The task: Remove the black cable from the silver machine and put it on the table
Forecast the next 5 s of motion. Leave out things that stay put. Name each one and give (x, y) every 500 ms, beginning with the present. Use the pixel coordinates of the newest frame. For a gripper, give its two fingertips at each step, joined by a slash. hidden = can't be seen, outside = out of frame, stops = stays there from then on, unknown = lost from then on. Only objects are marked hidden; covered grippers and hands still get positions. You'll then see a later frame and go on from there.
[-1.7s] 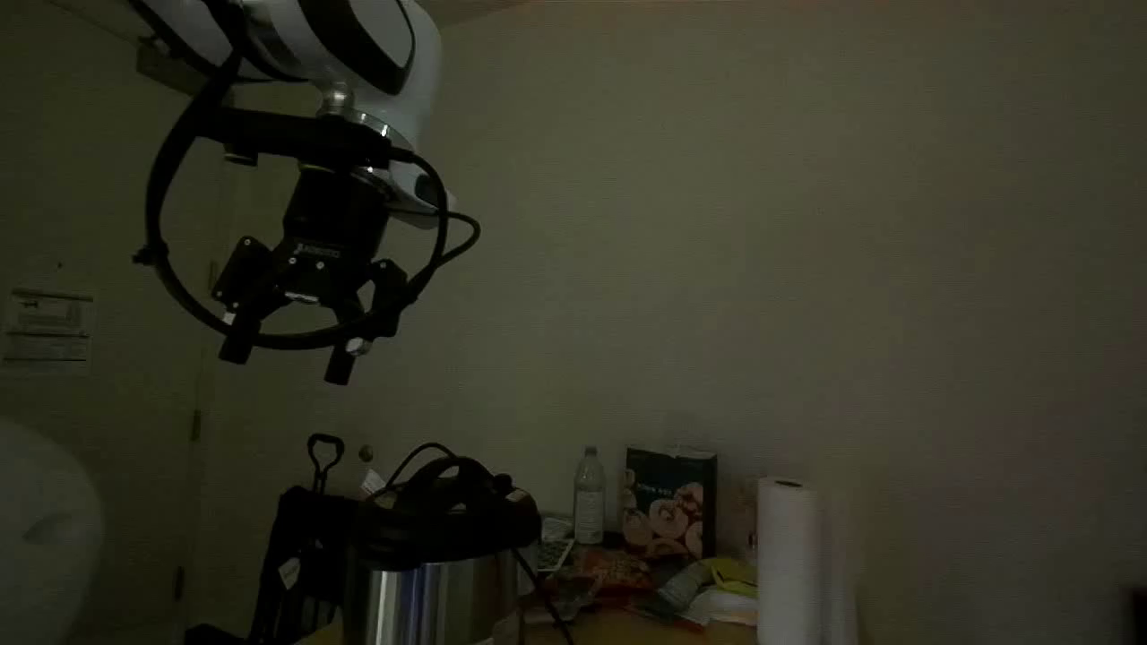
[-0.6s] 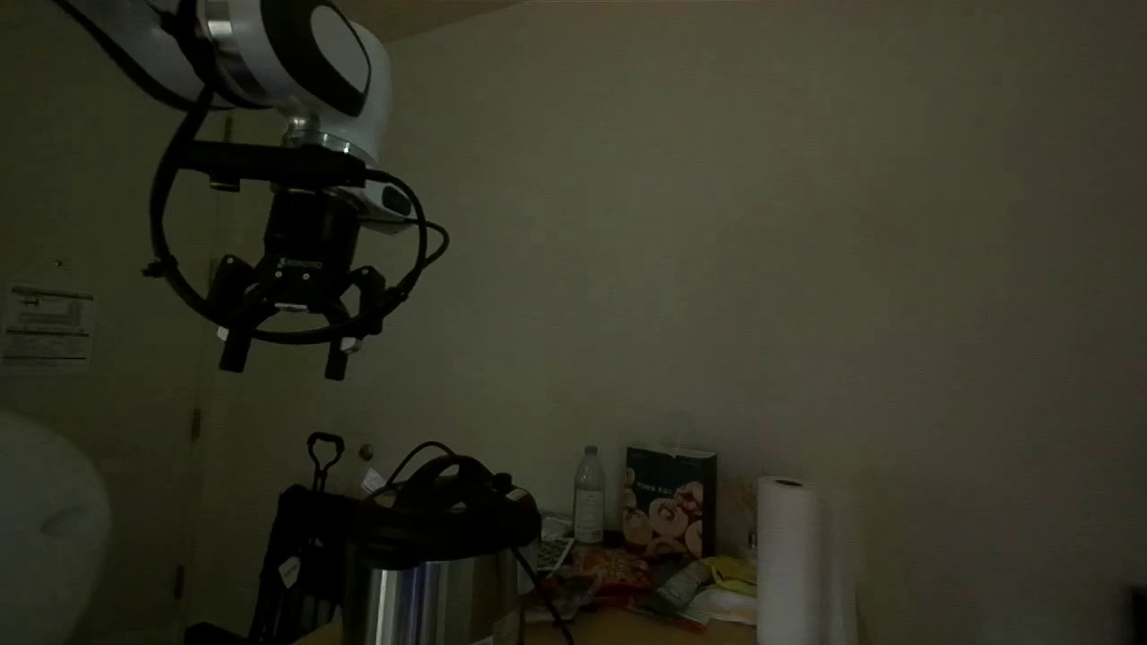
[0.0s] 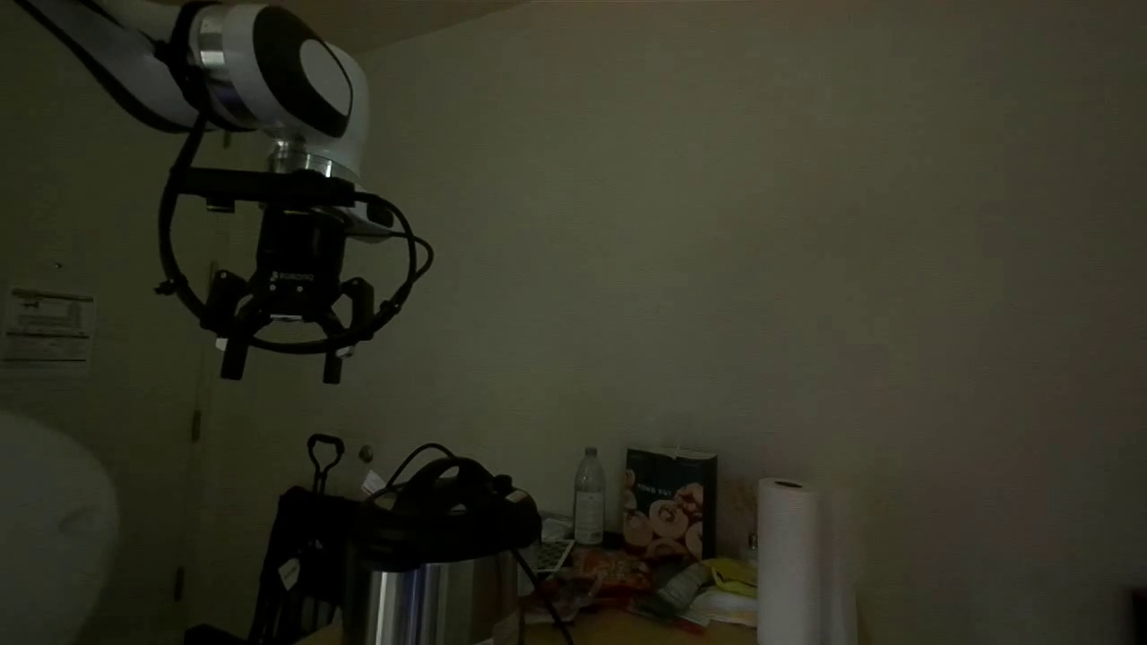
gripper: (329, 383)/(238, 380) (364, 381)/(279, 382) (400, 364)/(322, 371) (402, 365)/(325, 372) (407, 366)/(340, 383) (405, 372)/(340, 389) (409, 384)/(351, 400) (418, 390)/(366, 407) (426, 397)/(376, 416) (435, 409)/(392, 429) (426, 413)/(384, 431)

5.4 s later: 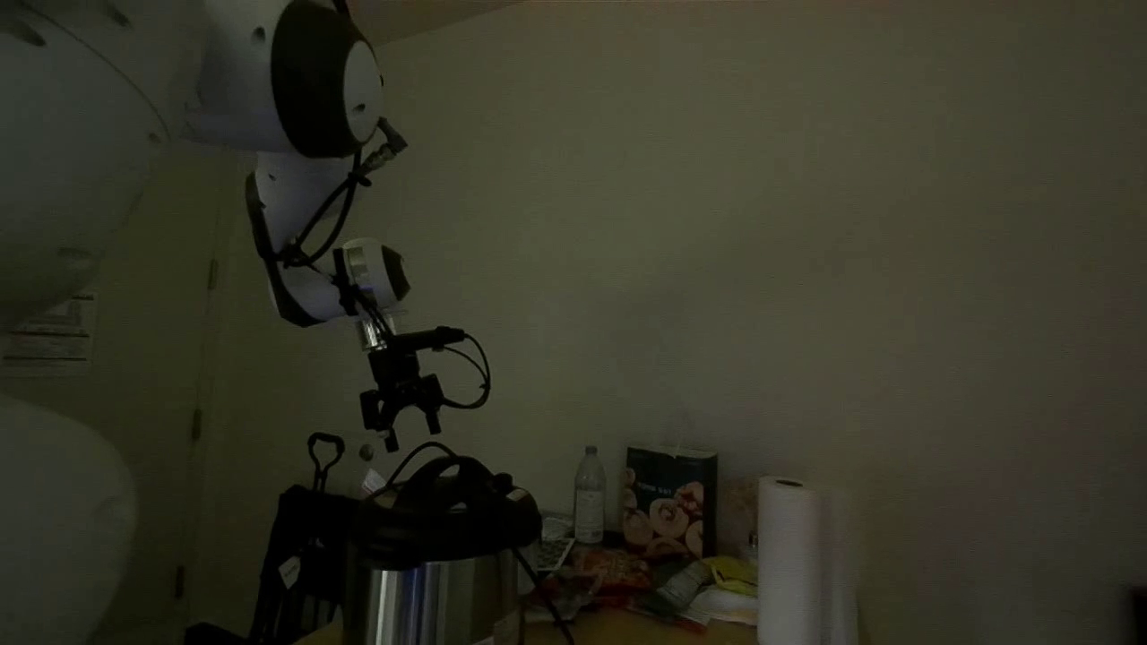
black power cable: (487, 520) (487, 520) (487, 520) (487, 519) (484, 512) (496, 509) (516, 504) (536, 500) (560, 495) (575, 492) (651, 480)
gripper: (435, 435)/(396, 451) (441, 443)/(402, 459) (443, 462)/(417, 473) (428, 460)/(422, 463) (425, 440)/(421, 441) (455, 420)/(449, 422) (465, 412)/(458, 415) (503, 405)/(496, 407) (572, 410)/(565, 412) (570, 413)/(563, 415) (744, 375)/(735, 378)

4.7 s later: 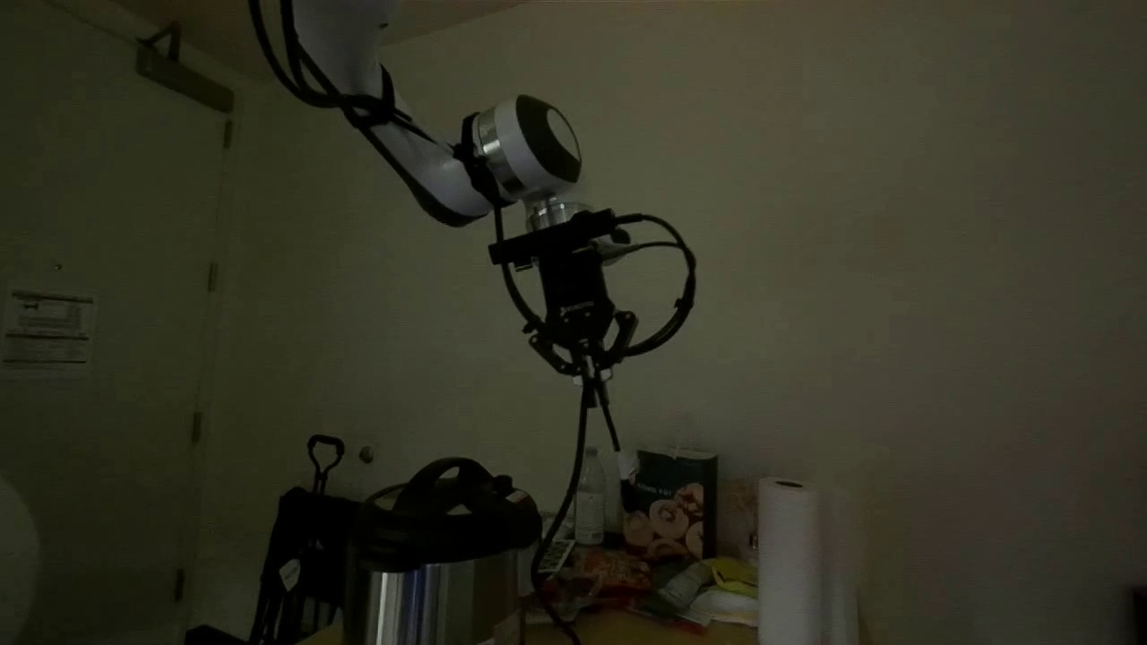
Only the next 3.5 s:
black power cable: (581, 491) (687, 475) (725, 481) (768, 505) hidden hidden hidden hidden
gripper: (606, 404)/(599, 406) (780, 377)/(770, 379) (782, 392)/(773, 395) (839, 436)/(829, 438) (862, 434)/(828, 443) (887, 398)/(810, 422) (857, 320)/(777, 355) (824, 283)/(749, 319)

